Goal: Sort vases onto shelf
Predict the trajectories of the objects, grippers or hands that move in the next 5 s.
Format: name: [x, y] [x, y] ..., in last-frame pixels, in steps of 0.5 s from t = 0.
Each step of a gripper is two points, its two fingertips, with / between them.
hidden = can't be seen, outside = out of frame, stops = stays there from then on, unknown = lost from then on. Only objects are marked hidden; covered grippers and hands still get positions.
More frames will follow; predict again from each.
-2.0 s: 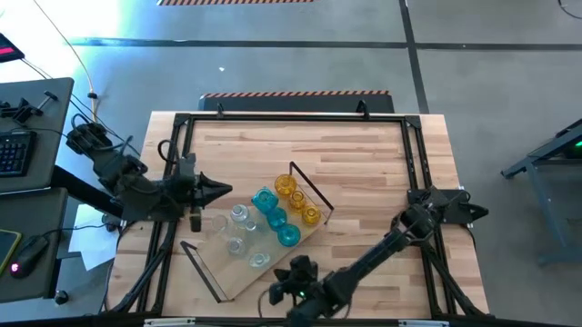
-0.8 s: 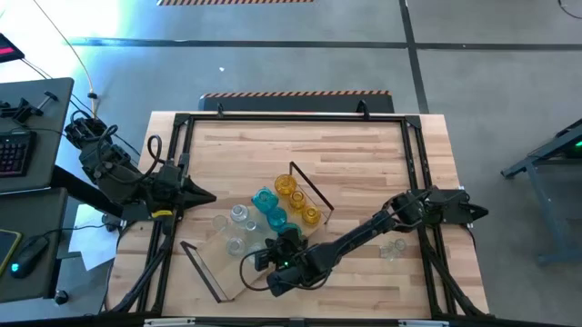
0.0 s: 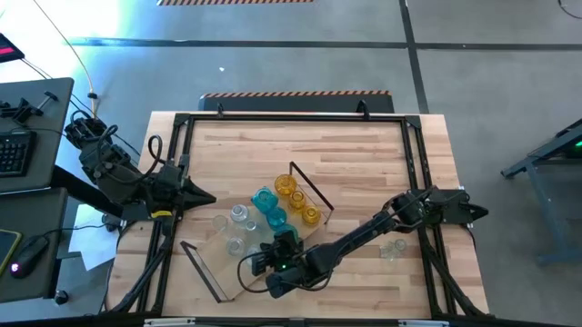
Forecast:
robot's right gripper: [260, 244]/[260, 244] [260, 251]/[260, 251] [257, 252]/[257, 252] [257, 256]/[257, 256] [259, 262]/[259, 262] [272, 256]/[272, 256] [275, 249]/[275, 249] [278, 243]/[278, 243] [272, 258]/[272, 258] [337, 257]/[337, 257] [388, 267]/[394, 262]

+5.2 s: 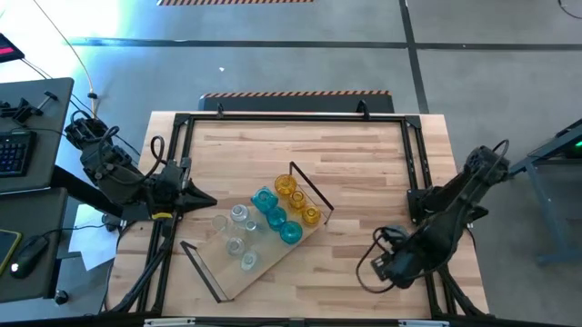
clear glass bud vase: [392, 249] hidden hidden hidden hidden hidden [272, 252] [267, 251] stops
robot's left gripper: [218, 203]/[218, 203] [218, 200]/[218, 200] [219, 196]/[219, 196] [219, 195]/[219, 195] [219, 195]/[219, 195] [219, 198]/[219, 198] [219, 198]/[219, 198] [223, 235]/[223, 235] [248, 251]/[248, 251] [254, 261]/[254, 261] [262, 264]/[262, 264]
robot's right gripper: [388, 266]/[398, 261] [390, 254]/[400, 249] [392, 254]/[401, 249] [398, 263]/[399, 262] [376, 261]/[376, 261] [315, 252]/[315, 252] [289, 240]/[289, 240] [285, 243]/[285, 243] stops

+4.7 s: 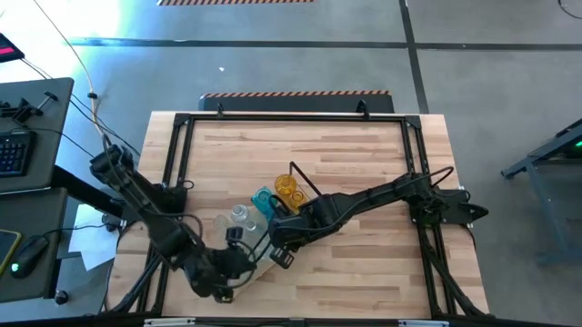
robot's left gripper: [257, 267]/[257, 267] [265, 264]/[265, 264] [268, 266]/[268, 266] [270, 263]/[270, 263] stops
robot's right gripper: [283, 240]/[283, 240] [284, 242]/[284, 242] [285, 245]/[285, 245] [285, 248]/[285, 248] [284, 249]/[284, 249] [284, 251]/[284, 251] [284, 252]/[284, 252] [282, 254]/[283, 253] [277, 258]/[278, 257] stops

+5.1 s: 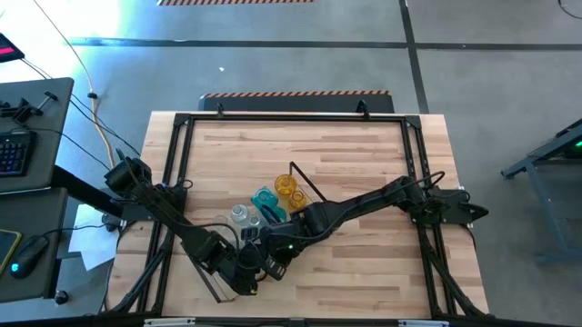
robot's left gripper: [270, 259]/[270, 259] [270, 260]/[270, 260] [270, 260]/[270, 260] [272, 260]/[272, 260] [267, 236]/[267, 236] [237, 193]/[237, 193] [222, 174]/[222, 174] [202, 160]/[202, 160] [198, 179]/[198, 179] [200, 188]/[200, 188] [186, 216]/[186, 216]
robot's right gripper: [275, 262]/[277, 258] [273, 262]/[276, 258] [272, 260]/[275, 255] [270, 259]/[274, 254] [270, 244]/[273, 239] [273, 223]/[276, 217] [280, 188]/[280, 188] [300, 144]/[300, 144] [356, 147]/[356, 147] [391, 142]/[391, 142] [366, 200]/[366, 200]

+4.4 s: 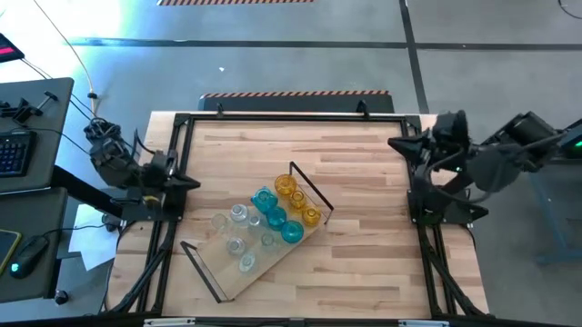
robot's left gripper: [202, 186]/[202, 186] [185, 215]/[185, 215] [196, 202]/[196, 202] [199, 204]/[199, 204] [205, 210]/[205, 210] [198, 228]/[198, 228] [209, 212]/[209, 212] [232, 161]/[232, 161] [227, 153]/[227, 153] [220, 152]/[220, 152] [221, 160]/[221, 160]
robot's right gripper: [387, 143]/[387, 143] [375, 183]/[375, 183] [332, 234]/[332, 234] [358, 184]/[358, 183] [377, 186]/[377, 186] [415, 209]/[415, 209] [414, 209]/[414, 209] [410, 211]/[409, 211] [379, 212]/[379, 212] [372, 213]/[372, 213] [367, 217]/[367, 217]

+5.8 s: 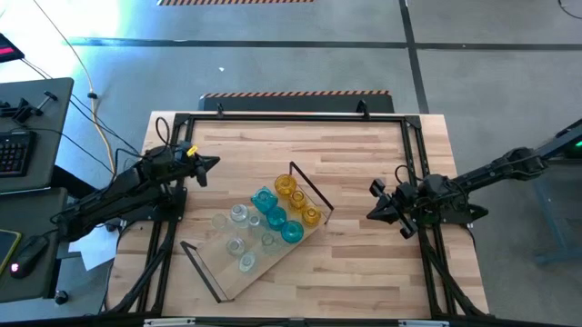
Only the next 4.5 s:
robot's left gripper: [220, 159]/[220, 159] [217, 157]/[217, 157] [217, 157]/[217, 157] [217, 157]/[217, 157] [217, 157]/[217, 157] [227, 160]/[227, 160] [230, 178]/[230, 178] stops
robot's right gripper: [367, 217]/[367, 217] [370, 213]/[370, 213] [373, 195]/[373, 195] [374, 171]/[374, 171] [375, 156]/[375, 156] stops

